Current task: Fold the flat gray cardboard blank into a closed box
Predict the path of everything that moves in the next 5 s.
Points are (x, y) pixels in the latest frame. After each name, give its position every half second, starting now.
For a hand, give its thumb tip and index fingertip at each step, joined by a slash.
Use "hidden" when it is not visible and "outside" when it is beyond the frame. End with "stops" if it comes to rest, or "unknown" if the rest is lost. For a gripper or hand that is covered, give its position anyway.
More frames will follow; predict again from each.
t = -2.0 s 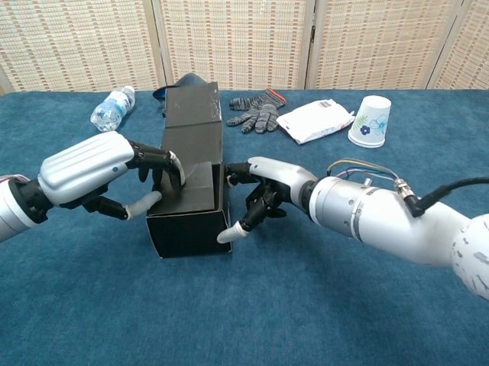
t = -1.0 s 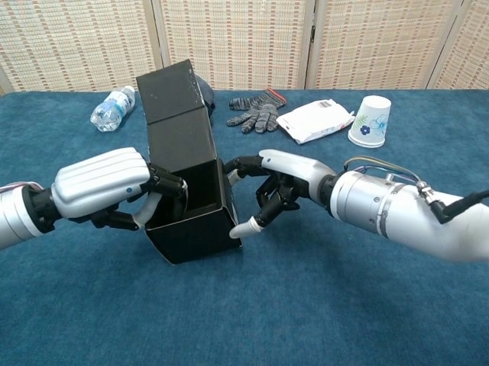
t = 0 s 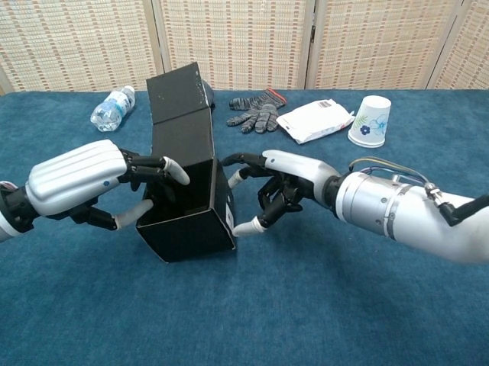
dark gray cardboard box: (185, 171) (179, 170) (173, 169) (173, 168) (198, 171) (203, 173) (203, 173) (203, 173) (203, 173) (204, 172) (206, 170)
left robot hand: (151, 203)/(175, 194) (159, 206)/(181, 196) (163, 210)/(187, 192) (152, 216)/(188, 165) (147, 185)/(181, 117) (107, 163)/(121, 68) (79, 205)/(99, 115) (117, 221)/(139, 141) (145, 230)/(167, 156) (158, 232)/(176, 161) (165, 233)/(178, 164)
right robot hand: (233, 232)/(221, 163) (268, 196)/(258, 127) (298, 170)/(290, 101) (303, 186)/(295, 117) (313, 207)/(300, 136) (325, 202)/(312, 128) (358, 137)/(347, 64) (367, 133)/(358, 59) (376, 131)/(368, 57) (382, 133)/(375, 60) (385, 134)/(379, 63)

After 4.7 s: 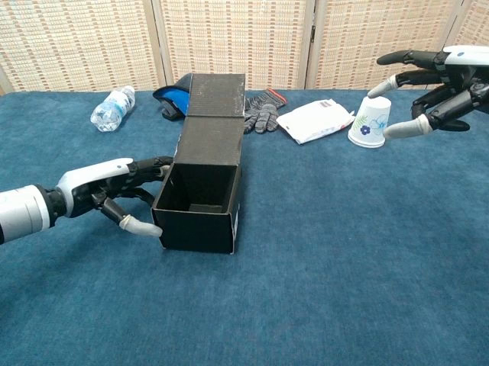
dark gray cardboard box: (205, 171) (206, 169) (202, 163) (187, 140) (184, 140) (187, 133) (178, 146) (175, 184) (180, 188) (191, 197) (192, 207)
left robot hand: (161, 233)/(176, 161) (167, 233)/(178, 166) (164, 228)/(175, 161) (146, 212)/(157, 142) (140, 215)/(154, 142) (144, 216)/(159, 141) (142, 211)/(157, 139) (141, 207)/(158, 137) (145, 213)/(164, 145) (157, 219)/(170, 156) (159, 220)/(170, 153)
right robot hand: (384, 133)/(377, 61) (386, 134)/(381, 64) (382, 142)/(378, 76) (340, 135)/(340, 93) (259, 113)/(262, 95) (198, 78)/(206, 61) (199, 84)/(193, 49) (212, 105)/(187, 46) (204, 140)/(176, 70) (207, 192)/(165, 113) (207, 222)/(171, 145)

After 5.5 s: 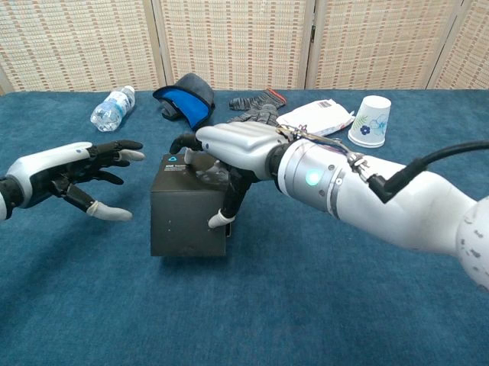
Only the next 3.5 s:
dark gray cardboard box: (192, 205) (192, 205) (193, 203) (194, 199) (194, 196) (196, 195) (200, 197) (202, 198)
left robot hand: (131, 217)/(143, 146) (118, 207)/(128, 135) (111, 208)/(126, 135) (97, 218)/(119, 142) (90, 217)/(113, 141) (88, 216)/(110, 138) (78, 210)/(99, 131) (46, 191)/(62, 109)
right robot hand: (209, 224)/(171, 153) (212, 227)/(168, 160) (215, 225)/(173, 172) (213, 218)/(176, 177) (213, 215)/(177, 177) (214, 210)/(176, 169) (239, 183)/(198, 121) (342, 131)/(317, 66)

